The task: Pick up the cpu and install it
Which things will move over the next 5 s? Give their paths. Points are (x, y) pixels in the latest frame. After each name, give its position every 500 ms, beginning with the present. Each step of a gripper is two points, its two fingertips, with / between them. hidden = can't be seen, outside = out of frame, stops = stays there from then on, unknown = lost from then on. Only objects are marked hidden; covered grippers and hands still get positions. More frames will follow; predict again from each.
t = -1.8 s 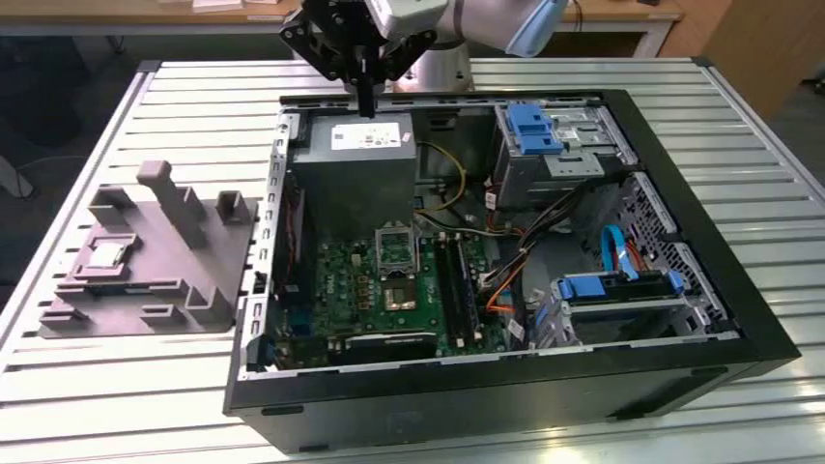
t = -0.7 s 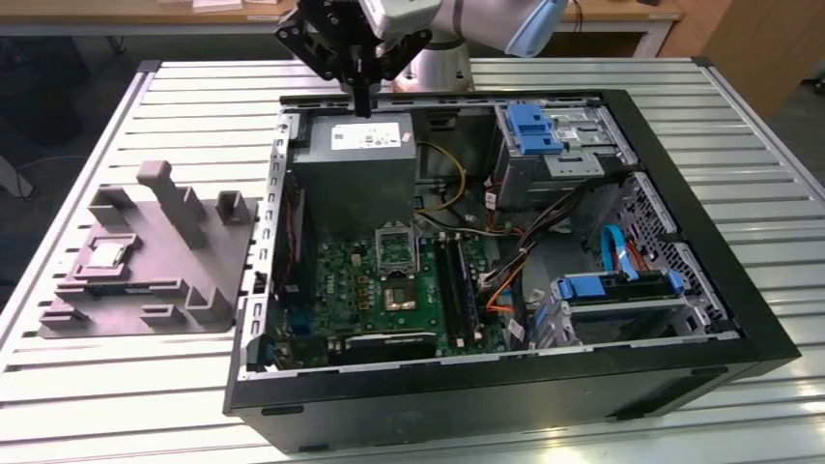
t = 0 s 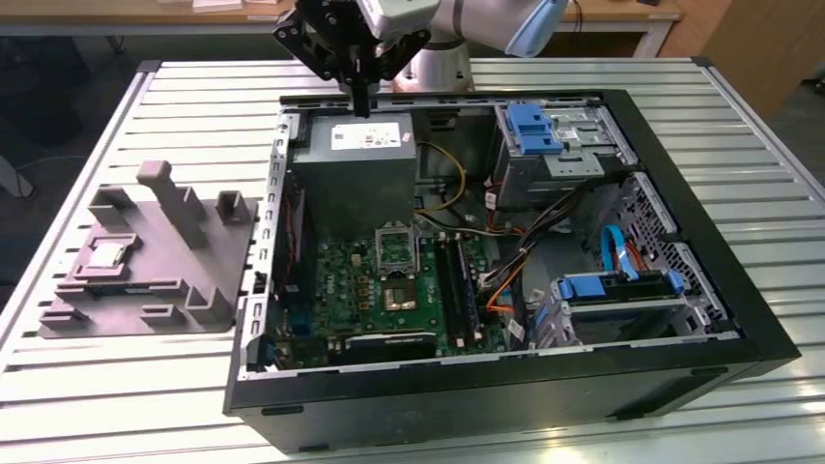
gripper: (365, 118)/(365, 118) (365, 118)/(364, 118) (360, 118)/(360, 118) (360, 118)/(359, 118) (357, 118)/(356, 118) (353, 118)/(353, 118) (347, 119)/(347, 119) stops

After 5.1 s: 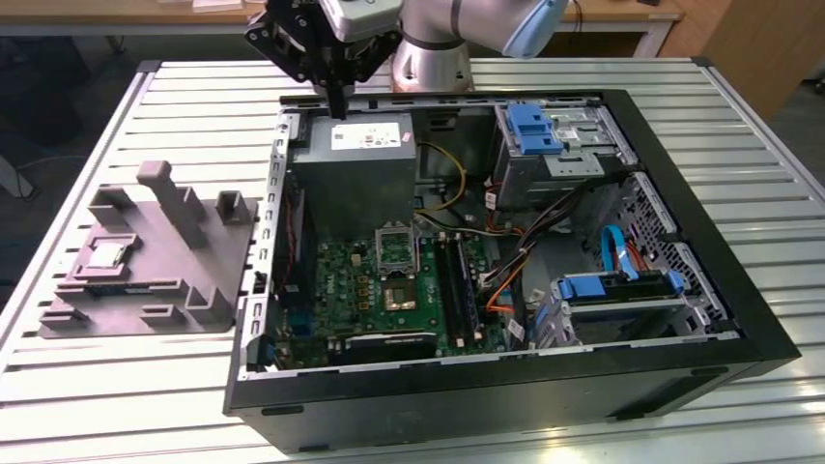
gripper: (342, 120)/(342, 120) (341, 120)/(340, 120) (340, 120)/(339, 120) (339, 120)/(338, 120) (326, 121)/(325, 121) (325, 122)/(324, 122) (323, 122)/(323, 122) (323, 122)/(322, 122) (318, 122)/(318, 122) stops

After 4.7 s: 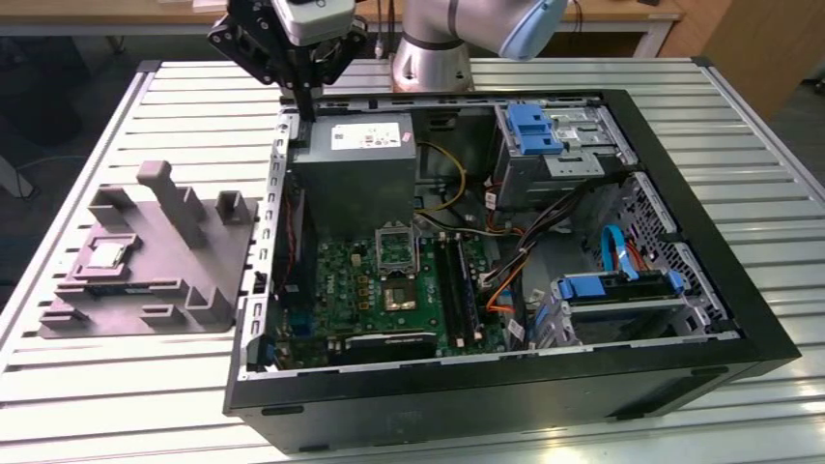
gripper: (313, 123)/(312, 123) (312, 123)/(311, 123) (309, 123)/(308, 123) (308, 123)/(307, 123) (306, 124)/(306, 124) (305, 124)/(305, 124) (304, 124)/(304, 124) (295, 124)/(294, 124) stops

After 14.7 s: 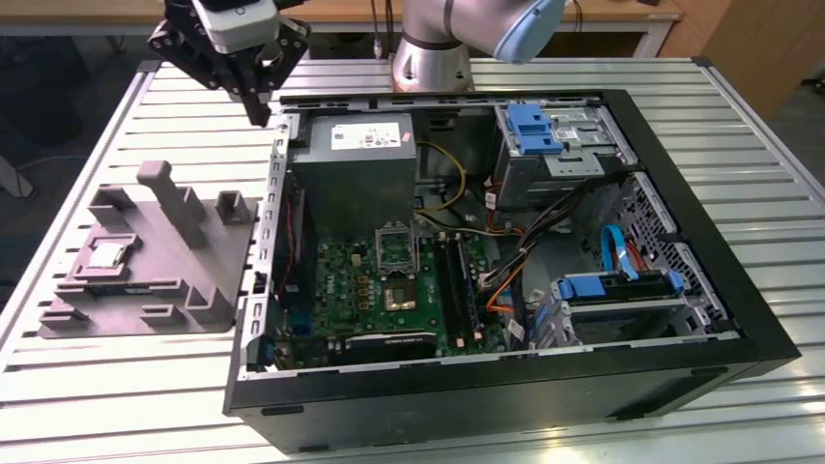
gripper: (264, 129)/(264, 129) (263, 129)/(263, 129) (261, 129)/(260, 129) (258, 129)/(257, 129) (253, 130)/(253, 130) (247, 130)/(247, 130) (243, 130)/(242, 130) (238, 131)/(238, 131) (232, 131)/(231, 131) (225, 132)/(224, 132) (218, 132)/(217, 132)

